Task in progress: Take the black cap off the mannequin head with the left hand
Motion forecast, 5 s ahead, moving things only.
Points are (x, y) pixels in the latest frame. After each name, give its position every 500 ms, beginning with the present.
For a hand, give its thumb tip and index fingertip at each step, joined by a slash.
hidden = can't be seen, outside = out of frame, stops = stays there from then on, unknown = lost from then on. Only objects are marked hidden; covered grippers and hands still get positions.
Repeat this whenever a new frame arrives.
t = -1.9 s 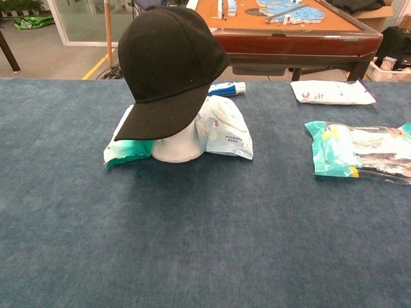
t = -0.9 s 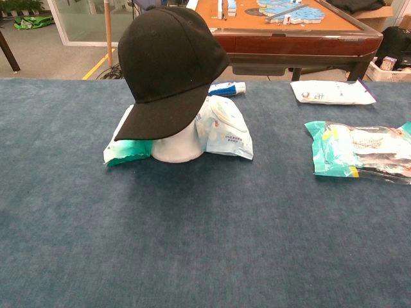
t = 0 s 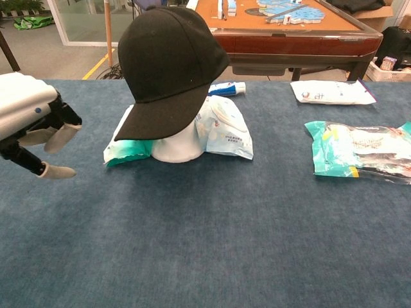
black baseball cap: (169, 72) (169, 72) (169, 72) (169, 72) (168, 70) (169, 66) (167, 61) (165, 58) (164, 57) (167, 58) (168, 58)
left robot hand: (74, 173)/(49, 150) (107, 164)/(86, 142) (124, 159)/(103, 137) (138, 154)/(117, 133) (142, 147)/(120, 125) (139, 136)/(115, 113) (126, 113)/(108, 89) (120, 98)/(125, 50) (127, 95)/(137, 33) (133, 100)/(139, 50) (134, 104)/(142, 59)

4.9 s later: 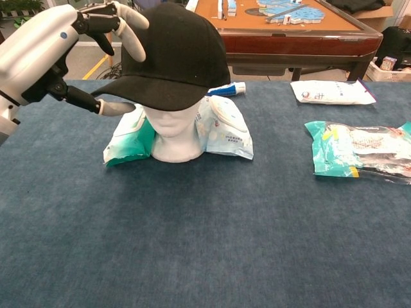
black baseball cap: (168, 58) (165, 54) (163, 51) (162, 48) (162, 41) (161, 32) (161, 26) (163, 22) (162, 19) (161, 20) (146, 25)
left robot hand: (134, 107)/(142, 59) (135, 93)/(142, 58) (135, 81)/(140, 58) (131, 75)/(130, 63) (131, 59)/(127, 48) (135, 35)/(128, 23) (146, 17)/(138, 6) (153, 1)/(145, 0) outside outside outside

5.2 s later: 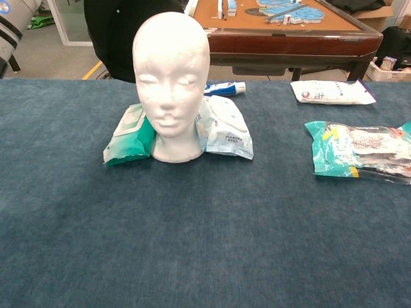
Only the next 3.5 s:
black baseball cap: (136, 27) (70, 30) (37, 47) (27, 82) (18, 108) (12, 148) (15, 159) (15, 159)
left robot hand: outside (33, 0)/(26, 0) (13, 25)/(6, 11) (0, 66)/(4, 28) (0, 117)/(11, 82) (0, 172)/(1, 147) outside outside

